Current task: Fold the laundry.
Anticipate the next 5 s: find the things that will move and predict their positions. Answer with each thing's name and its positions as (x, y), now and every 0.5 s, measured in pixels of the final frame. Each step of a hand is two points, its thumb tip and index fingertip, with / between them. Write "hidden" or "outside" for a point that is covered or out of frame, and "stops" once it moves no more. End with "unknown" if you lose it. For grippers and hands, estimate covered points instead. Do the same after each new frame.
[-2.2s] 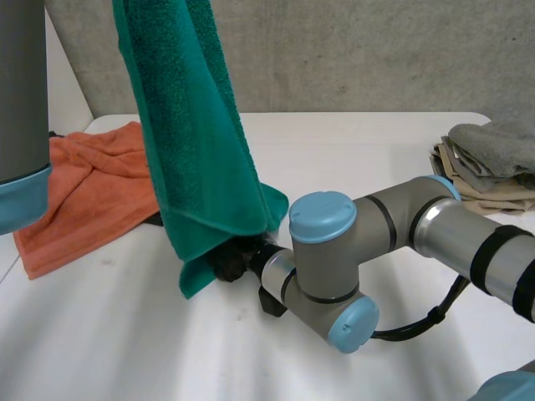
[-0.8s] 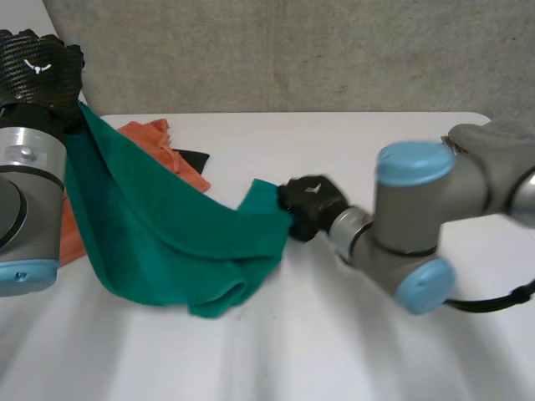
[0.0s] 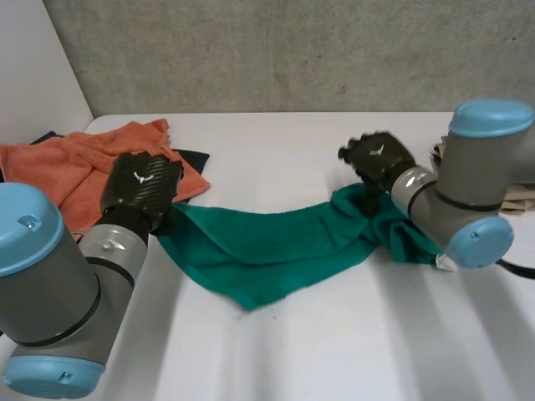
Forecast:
green towel: (288, 244) (293, 242) (295, 233) (310, 234) (331, 246) (329, 248) (326, 248) (338, 217) (324, 89) (322, 178) (325, 257)
left robot hand: (170, 216)/(174, 200) (168, 209)/(173, 194) (158, 202)/(163, 187) (152, 197)/(156, 182) (164, 200)/(169, 186) (181, 205)/(185, 191) (171, 211)/(176, 197) (156, 247)/(163, 234) outside (134, 176)/(140, 157) (144, 282)/(156, 264)
right robot hand: (368, 212)/(343, 157) (435, 262)/(386, 205) (416, 230)/(390, 196) (440, 213)/(428, 194) (480, 228)/(459, 200) (462, 245)/(425, 204) (471, 250)/(440, 219) (507, 269)/(478, 246) outside (520, 177)/(504, 152) (512, 293)/(489, 265)

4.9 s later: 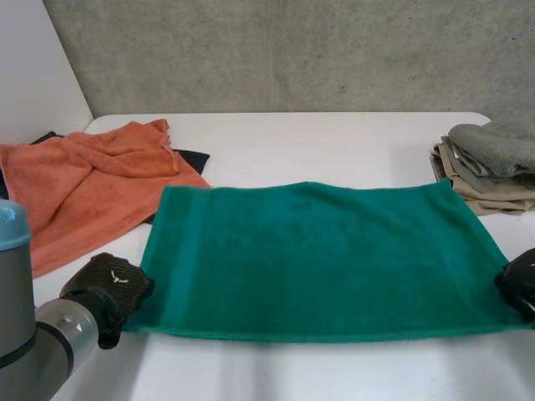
green towel: (322, 263) (339, 234) (341, 234) (343, 236) (344, 238) (346, 239) (344, 239) (337, 235) (330, 231) (327, 225) (311, 139)
left robot hand: (134, 309)/(148, 290) (184, 175)/(187, 162) (198, 189)/(203, 175) (198, 189)/(203, 175) (193, 190)/(198, 175) (188, 191)/(192, 176) (182, 191)/(186, 176) (175, 191)/(180, 176) (168, 190)/(174, 176) (143, 219)/(151, 200) (147, 99)/(150, 80)
right robot hand: (524, 316)/(501, 288) (462, 200)/(442, 170) (473, 258)/(445, 211) (487, 272)/(451, 220) (488, 251)/(457, 205) (489, 230)/(463, 190) (491, 224)/(466, 188) (495, 242)/(466, 204) (498, 259)/(466, 220) (513, 225)/(487, 192) (488, 121)/(467, 84)

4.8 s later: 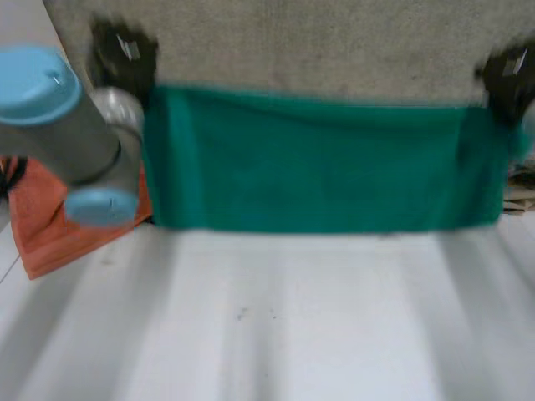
green towel: (326, 165) (288, 100) (263, 174) (242, 138) (234, 155) (215, 164) (222, 160) (268, 211) (305, 249) (247, 109) (227, 153)
left robot hand: (151, 97)/(154, 77) (140, 103)/(145, 84) (131, 216)/(140, 194) (170, 71)/(174, 48) (151, 15)/(157, 0) (151, 15)/(157, 0) outside outside (161, 176)/(170, 160) outside (157, 64)/(162, 40)
right robot hand: (503, 119)/(483, 84) (464, 124)/(442, 84) (472, 267)/(443, 234) (334, 250)/(329, 177) (331, 231)/(324, 171) (426, 238)/(410, 177) (354, 223)/(350, 190) (413, 226)/(404, 204) (453, 223)/(442, 211) outside (428, 190)/(405, 124)

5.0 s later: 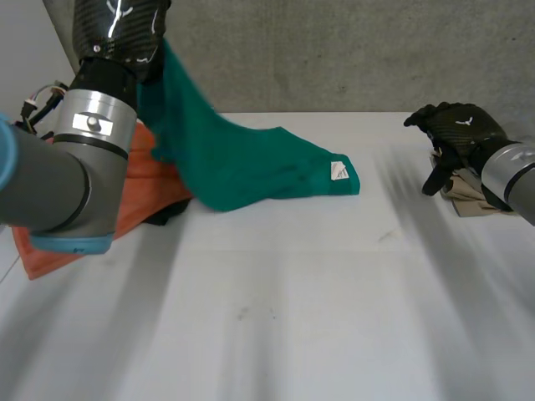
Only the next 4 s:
green towel: (227, 153) (227, 155) (261, 180) (299, 288) (294, 230) (255, 226) (272, 234) (251, 221) (311, 216)
left robot hand: (157, 64)/(162, 40) outside (140, 39)/(147, 14) (161, 67)/(166, 43) outside outside outside outside (153, 136)/(160, 115)
right robot hand: (428, 190)/(405, 124) (272, 230)/(262, 162) (398, 190)/(376, 163) (385, 255)/(341, 191) (338, 251)/(317, 191) (395, 121)/(383, 109) (335, 236)/(295, 178) (322, 181)/(312, 163) (418, 192)/(406, 170)

